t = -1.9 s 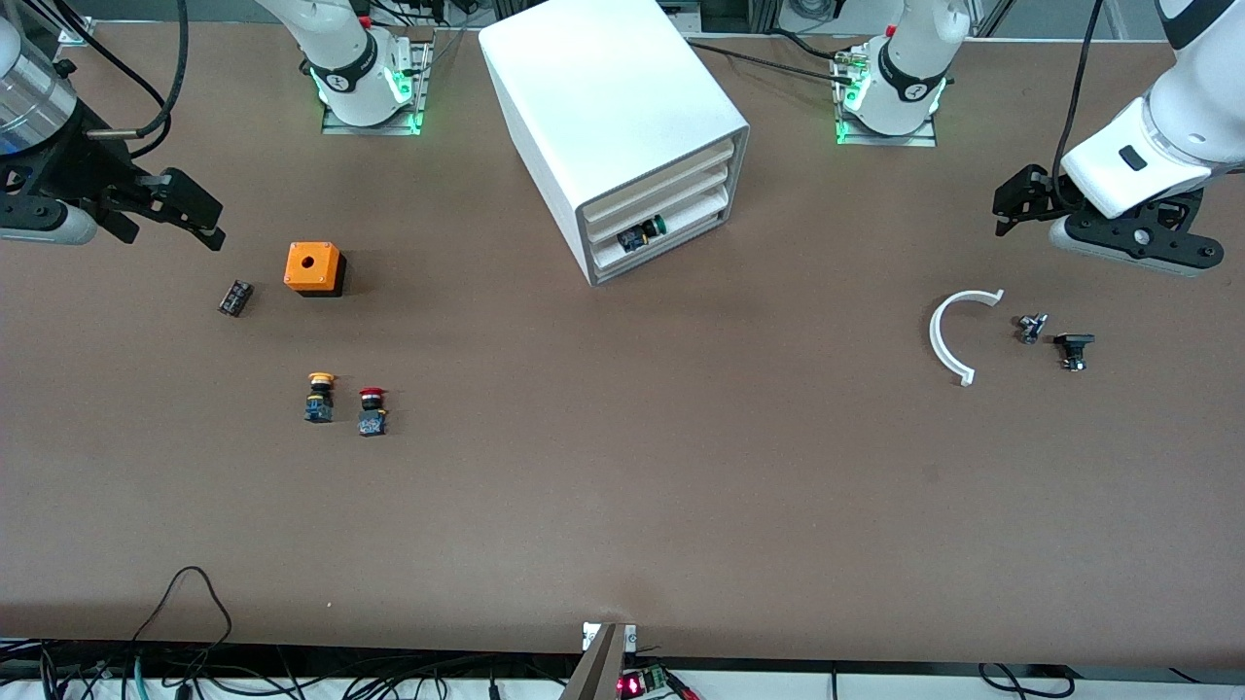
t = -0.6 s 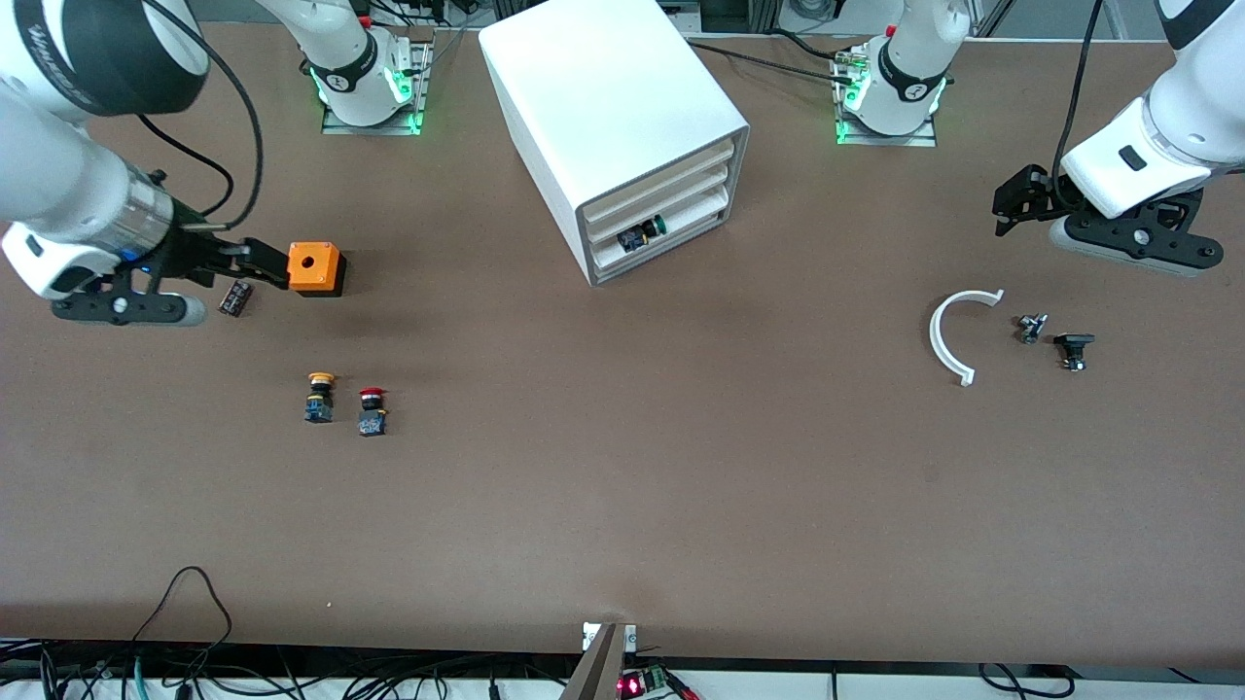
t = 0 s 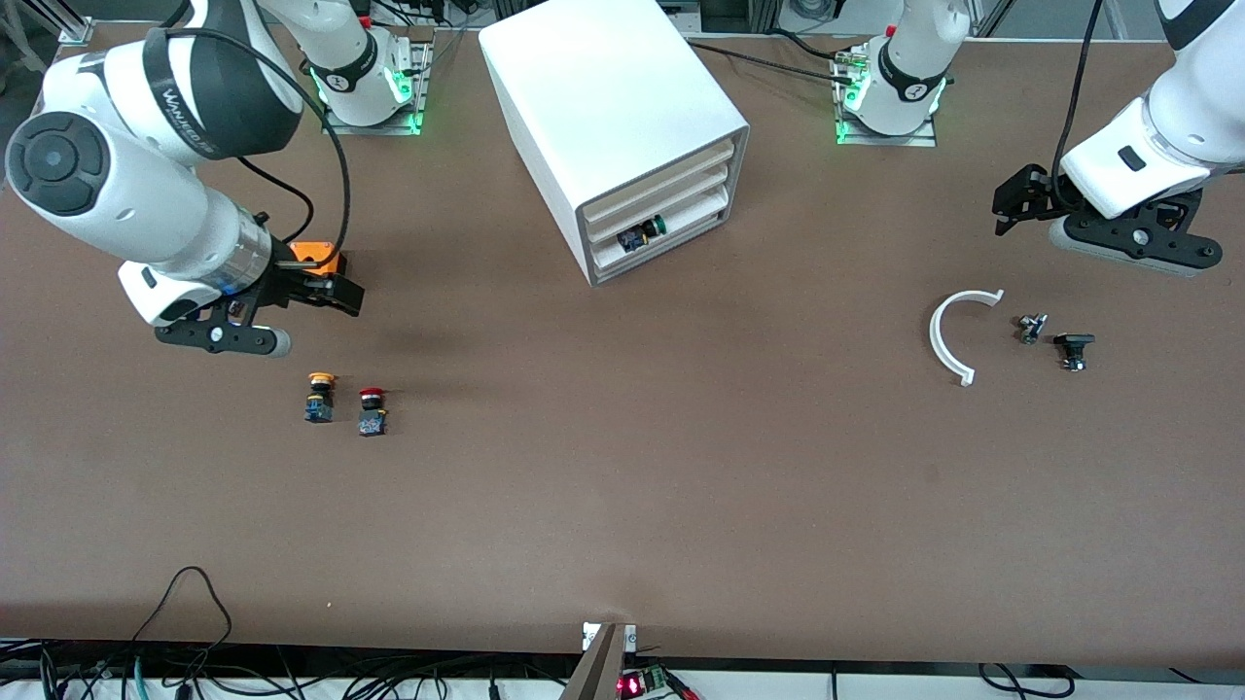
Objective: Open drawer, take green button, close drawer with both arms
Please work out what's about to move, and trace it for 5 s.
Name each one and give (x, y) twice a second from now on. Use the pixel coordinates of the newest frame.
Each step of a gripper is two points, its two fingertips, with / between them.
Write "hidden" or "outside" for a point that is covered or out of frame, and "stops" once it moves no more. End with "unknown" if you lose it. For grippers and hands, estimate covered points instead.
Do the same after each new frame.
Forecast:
green push button: (642, 233) (642, 233) (642, 233) (642, 233) (642, 233) (642, 233) (642, 233) (646, 241) (672, 284) (688, 317) (693, 329)
white drawer: (626, 183) (626, 183) (626, 183) (626, 183) (626, 183) (626, 183) (626, 183) (630, 189) (658, 231) (678, 261) (685, 270)
robot's left gripper: (1000, 229)/(1079, 248) (997, 201)/(1074, 219) (908, 161)/(962, 190) (817, 200)/(842, 240) (769, 218)/(781, 251) (726, 224)/(728, 248) (681, 209)/(684, 224) (679, 214)/(680, 217) (708, 258)/(709, 260) (731, 297)/(732, 300) (746, 313)/(754, 329)
robot's right gripper: (288, 301)/(353, 310) (325, 297)/(385, 316) (360, 294)/(417, 321) (397, 294)/(448, 329) (441, 292)/(483, 334) (486, 297)/(519, 346) (529, 307)/(551, 361) (559, 306)/(578, 361) (592, 302)/(613, 355) (632, 298)/(656, 347) (650, 318)/(676, 362)

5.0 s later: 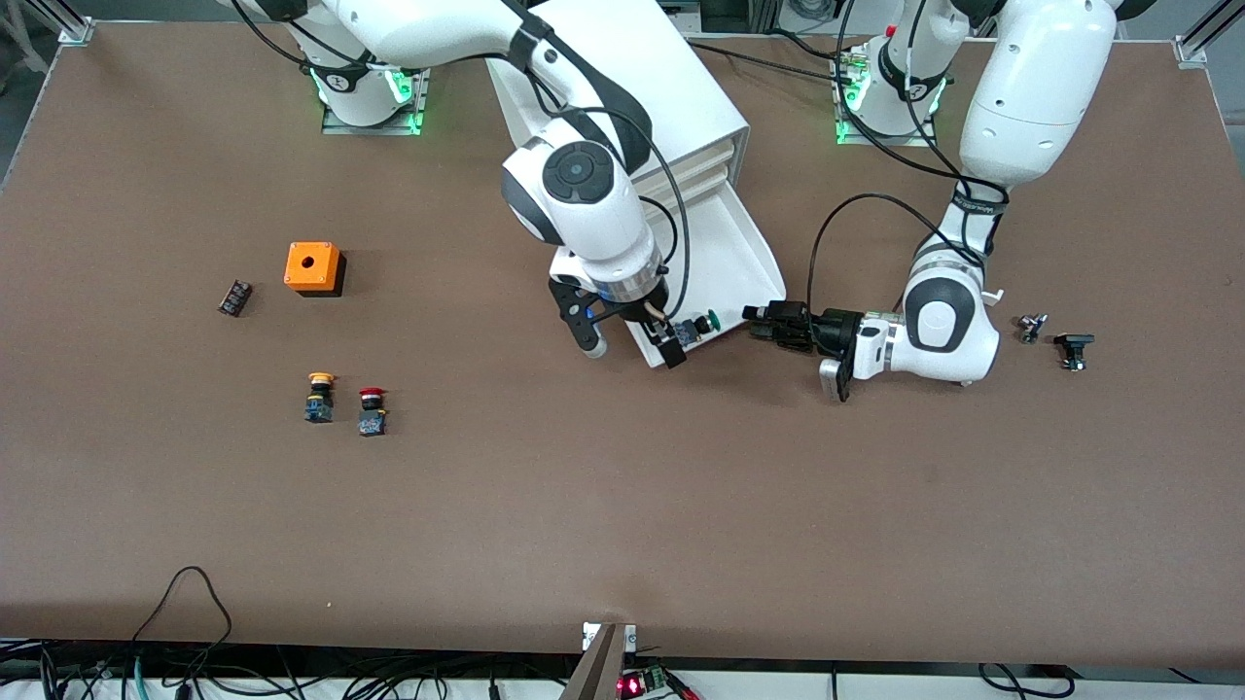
green push button: (693, 329) (693, 329) (693, 329) (694, 328) (695, 322) (645, 332) (561, 351) (469, 372) (435, 382) stops
robot's left gripper: (744, 314)/(751, 329) (786, 293)/(813, 313) (847, 268)/(892, 285) (906, 241)/(971, 250) (933, 252)/(1003, 257) (920, 312)/(988, 303) (836, 379)/(893, 356) (750, 389)/(798, 373) (712, 358)/(754, 338) (707, 349)/(749, 329) (714, 338)/(758, 318)
robot's right gripper: (648, 317)/(675, 362) (661, 318)/(687, 361) (664, 322)/(689, 363) (676, 332)/(690, 353) (676, 329)/(689, 347) (629, 336)/(648, 352) (518, 376)/(542, 386) (435, 399)/(461, 399) (424, 408)/(448, 405) (417, 403)/(439, 401) (388, 406)/(438, 402)

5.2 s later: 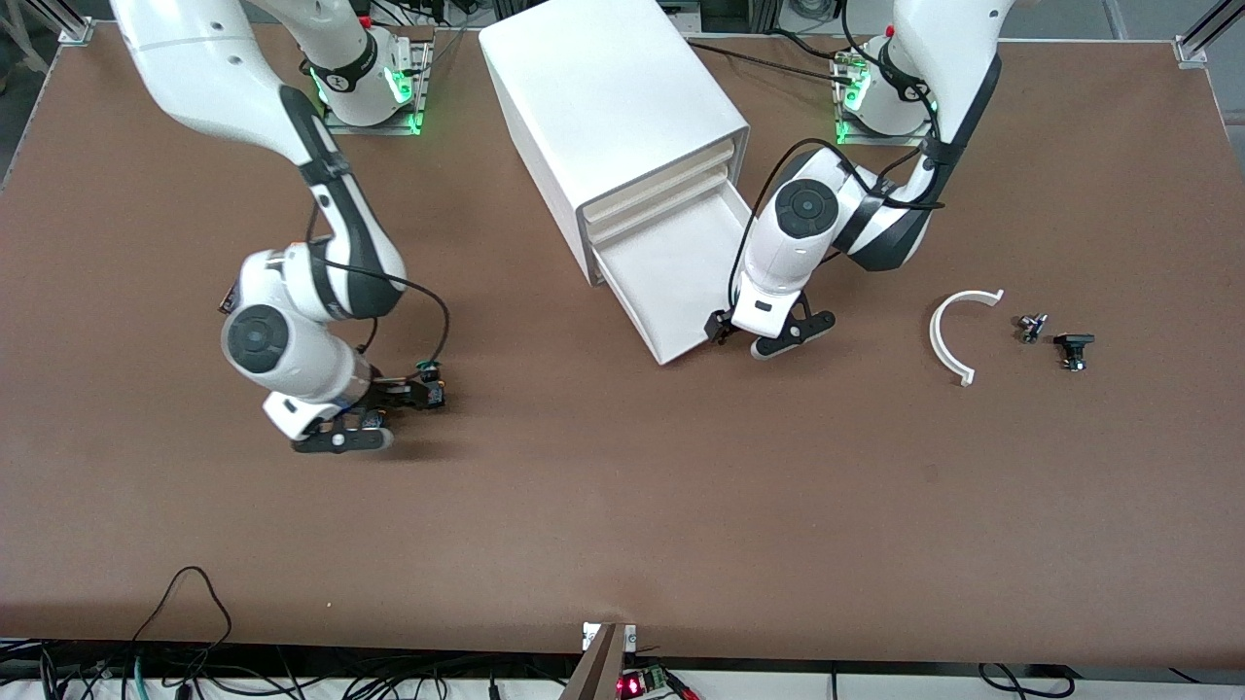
white drawer: (685, 268) (684, 267) (660, 233) (642, 207) (626, 183) stops
robot's left gripper: (720, 339)/(764, 320) (716, 345)/(758, 321) (683, 318)/(725, 294) (649, 283)/(692, 264) (642, 269)/(686, 251) (638, 266)/(681, 247) (636, 262)/(679, 243) (633, 258)/(676, 238) (633, 258)/(676, 238) (660, 260)/(709, 243) (760, 294)/(823, 293)
robot's right gripper: (363, 408)/(416, 405) (269, 375)/(330, 377) (190, 309)/(258, 311) (129, 254)/(205, 254) (102, 240)/(184, 240) (102, 243)/(184, 243) (90, 243)/(174, 244) stops

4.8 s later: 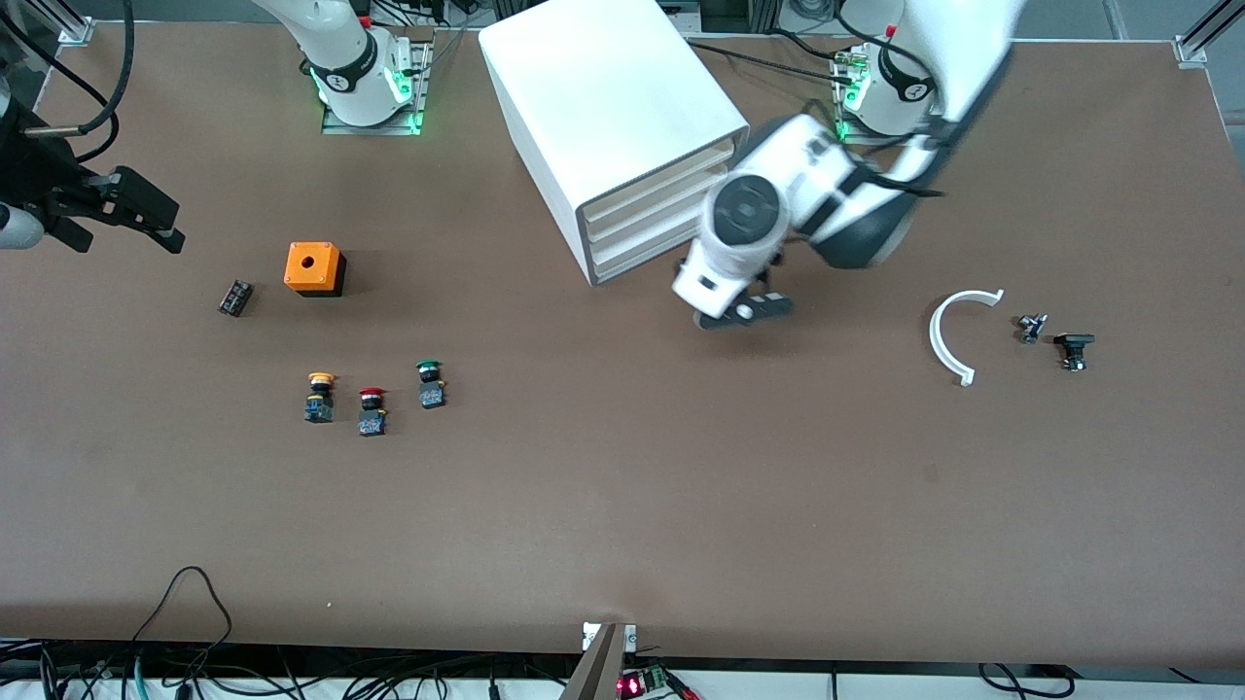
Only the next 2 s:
robot's left gripper: (697, 277)/(752, 266) (827, 310)/(898, 317) (939, 300)/(1017, 318) (1029, 270)/(1109, 288) (1030, 253)/(1110, 269)

